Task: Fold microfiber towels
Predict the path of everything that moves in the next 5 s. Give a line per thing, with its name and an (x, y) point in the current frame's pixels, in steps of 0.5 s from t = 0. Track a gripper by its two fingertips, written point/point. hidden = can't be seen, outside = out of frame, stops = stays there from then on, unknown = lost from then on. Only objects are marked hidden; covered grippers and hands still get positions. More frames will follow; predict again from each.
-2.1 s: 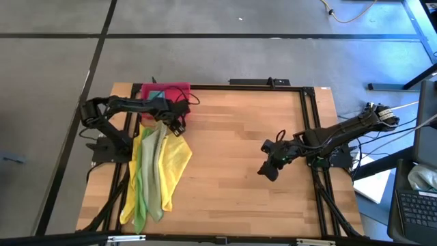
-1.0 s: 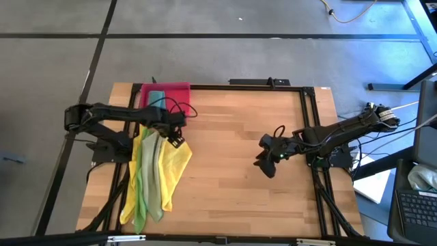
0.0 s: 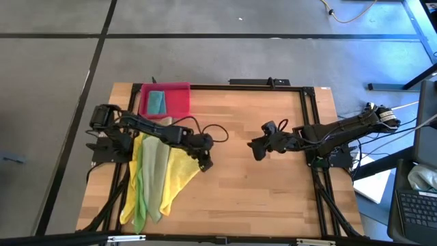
yellow microfiber towel: (179, 171) (181, 170) (181, 170) (181, 170) (181, 170) (181, 170) (184, 168) (197, 156) (201, 152) stops
robot's left gripper: (207, 157)/(210, 162) (196, 136)/(198, 142) (195, 134)/(195, 138) (196, 139)/(195, 144) (196, 140)/(196, 145) (198, 147)/(198, 147) (201, 140)/(201, 140) (212, 132)/(212, 132) (210, 127)/(210, 127) (211, 133)/(211, 133) (211, 128)/(211, 128)
robot's right gripper: (247, 146)/(252, 142) (248, 155)/(251, 149) (247, 144)/(251, 139) (247, 136)/(251, 131) (247, 142)/(250, 137) stops

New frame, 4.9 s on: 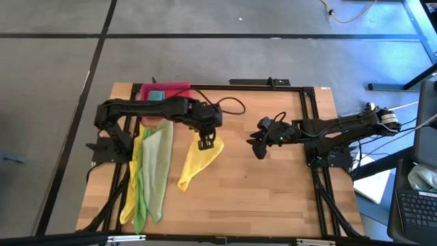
yellow microfiber towel: (201, 153) (203, 148) (207, 145) (209, 143) (210, 142) (214, 138) (210, 143) (211, 148) (210, 146) (211, 145) (213, 150)
robot's left gripper: (212, 131)/(212, 131) (210, 123)/(210, 123) (211, 120)/(211, 120) (213, 118)/(213, 118) (212, 117)/(212, 117) (214, 115)/(214, 115) (211, 124)/(211, 124) (211, 132)/(211, 132) (209, 125)/(209, 125) (208, 125)/(208, 125) (212, 126)/(213, 126)

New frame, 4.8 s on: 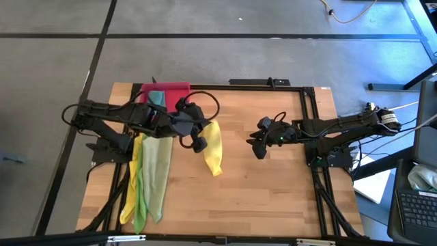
yellow microfiber towel: (212, 145) (216, 162) (219, 151) (222, 145) (227, 144) (228, 144) (228, 145) (226, 152) (220, 160) (217, 155) (211, 157)
robot's left gripper: (210, 122)/(210, 122) (214, 144)/(214, 144) (220, 126)/(220, 126) (222, 122)/(222, 122) (226, 123)/(226, 123) (225, 129)/(226, 129) (226, 125)/(226, 125) (225, 136)/(225, 136) (216, 135)/(216, 135) (214, 137)/(214, 137) (206, 135)/(206, 135)
robot's right gripper: (246, 142)/(250, 136) (246, 142)/(250, 136) (246, 142)/(250, 136) (246, 142)/(250, 136) (246, 142)/(250, 136) (244, 140)/(247, 136) (240, 135)/(243, 132) (227, 129)/(227, 121) (227, 137)/(223, 124) (214, 144)/(211, 132) (218, 149)/(216, 146)

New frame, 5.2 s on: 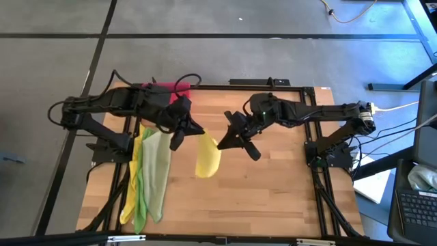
yellow microfiber towel: (208, 156) (205, 158) (202, 160) (199, 162) (197, 164) (193, 165) (192, 165) (192, 160) (191, 158) stops
robot's left gripper: (204, 132)/(204, 132) (200, 132)/(200, 132) (191, 133)/(191, 133) (186, 139)/(186, 139) (187, 141)/(187, 141) (186, 142)/(186, 142) (180, 139)/(180, 139) (174, 131)/(174, 131) (173, 130)/(173, 130) (171, 132)/(171, 132) (169, 134)/(169, 134)
robot's right gripper: (218, 150)/(217, 149) (215, 138)/(214, 133) (207, 147)/(201, 139) (198, 139)/(193, 131) (192, 141)/(187, 132) (192, 156)/(185, 149) (195, 168)/(189, 162) (200, 174)/(194, 169) (204, 176)/(201, 174) (216, 177)/(215, 176) (215, 169)/(215, 169)

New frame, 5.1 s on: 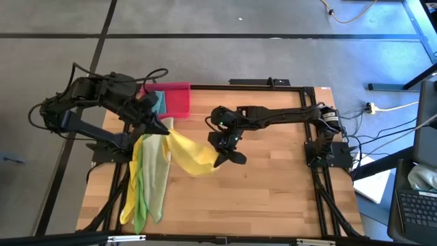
yellow microfiber towel: (191, 154) (206, 148) (220, 142) (225, 140) (224, 141) (225, 150) (226, 165) (227, 176) stops
robot's left gripper: (169, 133)/(169, 133) (180, 119)/(180, 119) (199, 128)/(199, 128) (199, 166)/(199, 166) (196, 136)/(196, 136) (189, 162)/(189, 162) (188, 173)/(188, 173) (190, 165)/(190, 165) (191, 168)/(191, 168) (195, 172)/(196, 172) (199, 179)/(201, 180)
robot's right gripper: (215, 168)/(215, 167) (233, 143)/(233, 143) (252, 132)/(252, 132) (264, 188)/(264, 188) (259, 138)/(259, 138) (255, 176)/(255, 176) (255, 186)/(255, 186) (259, 178)/(259, 178) (256, 173)/(256, 170) (258, 176)/(262, 170) (262, 193)/(267, 189)

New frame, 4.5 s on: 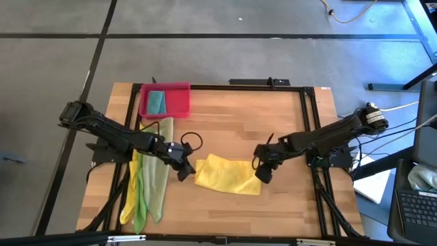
robot's left gripper: (195, 172)/(196, 172) (199, 179)/(201, 180) (198, 179)/(200, 181) (199, 178)/(201, 180) (202, 176)/(204, 178) (201, 180)/(201, 180) (199, 182)/(199, 182) (197, 178)/(199, 179) (198, 178)/(200, 180) (202, 180)/(204, 182) (201, 184)/(202, 185)
robot's right gripper: (258, 176)/(262, 170) (262, 193)/(267, 189) (263, 192)/(267, 189) (256, 194)/(261, 192) (255, 191)/(257, 190) (256, 191)/(256, 191) (257, 193)/(257, 193) (257, 194)/(257, 194) stops

